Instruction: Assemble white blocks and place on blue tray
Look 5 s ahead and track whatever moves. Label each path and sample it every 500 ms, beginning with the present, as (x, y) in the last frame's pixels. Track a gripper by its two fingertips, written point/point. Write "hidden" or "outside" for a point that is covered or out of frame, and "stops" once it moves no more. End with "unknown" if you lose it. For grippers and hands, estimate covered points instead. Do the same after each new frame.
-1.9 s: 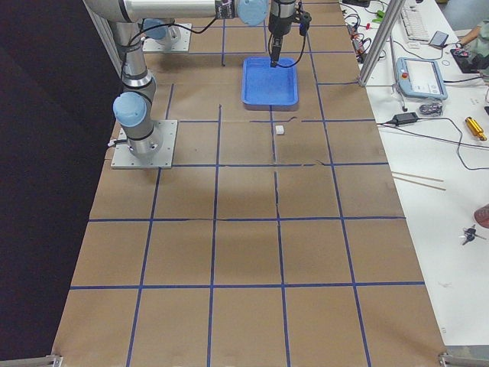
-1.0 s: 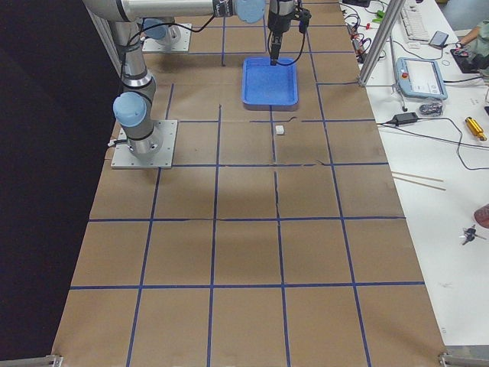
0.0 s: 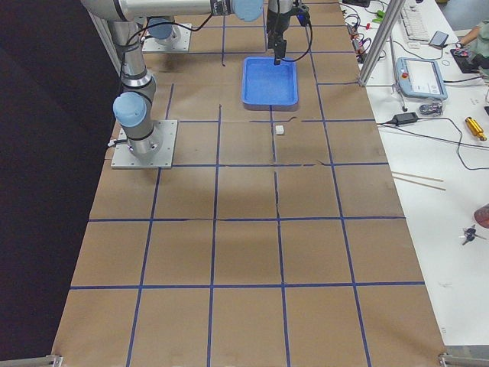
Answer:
white block: hidden hidden (271, 27) (271, 27) (271, 27) (271, 27) (274, 28) (278, 29) (281, 30) (278, 49) (274, 64)
robot's left gripper: outside outside (280, 6)/(265, 6) (279, 18)/(264, 17) (276, 25)/(262, 24) (277, 28)/(263, 26) (274, 29)/(265, 28) (275, 27)/(269, 27) (282, 31)/(276, 30) (283, 48)/(276, 48) (276, 70)/(270, 69)
robot's right gripper: (270, 51)/(278, 66) (267, 56)/(285, 66) (268, 71)/(292, 77) (265, 88)/(288, 90) (267, 107)/(288, 105) (273, 119)/(293, 117) (274, 127)/(293, 125) (270, 131)/(289, 129) (270, 131)/(288, 129) (272, 130)/(286, 129) (275, 130)/(285, 129)

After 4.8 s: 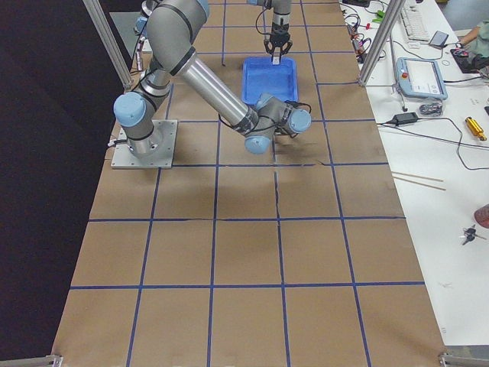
white block: (276, 60) (272, 68) (269, 76) (268, 78) hidden hidden hidden (267, 79) hidden hidden hidden
robot's left gripper: (279, 59)/(273, 59) (274, 75)/(267, 75) (271, 79)/(265, 79) (275, 75)/(263, 74) (275, 46)/(258, 45) (268, 10)/(251, 11) outside outside stops
robot's right gripper: (273, 130)/(286, 129) (276, 130)/(283, 129) (277, 130)/(284, 129) (284, 124)/(291, 124) (284, 111)/(292, 111) (277, 92)/(284, 92) (271, 80)/(278, 81) (266, 75)/(273, 75) (264, 80)/(271, 80) (265, 83)/(272, 83) (265, 84)/(272, 84)

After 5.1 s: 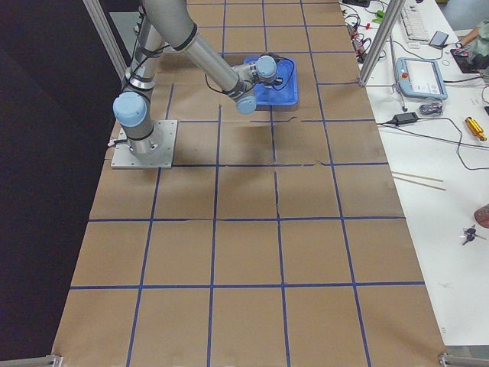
robot's right gripper: (265, 84)/(272, 84) (264, 84)/(271, 84) (263, 83)/(270, 83) (263, 84)/(269, 84) (263, 84)/(269, 85) (263, 84)/(269, 84) (263, 84)/(269, 84) (261, 84)/(271, 85) (259, 83)/(274, 84) (262, 80)/(279, 82) (265, 78)/(282, 83)

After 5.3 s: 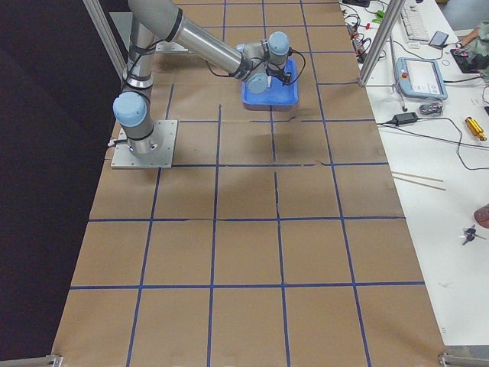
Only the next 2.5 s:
robot's right gripper: (266, 80)/(283, 87) (270, 78)/(284, 89) (275, 71)/(285, 85) (274, 63)/(279, 78) (270, 54)/(273, 69) (269, 52)/(272, 67)

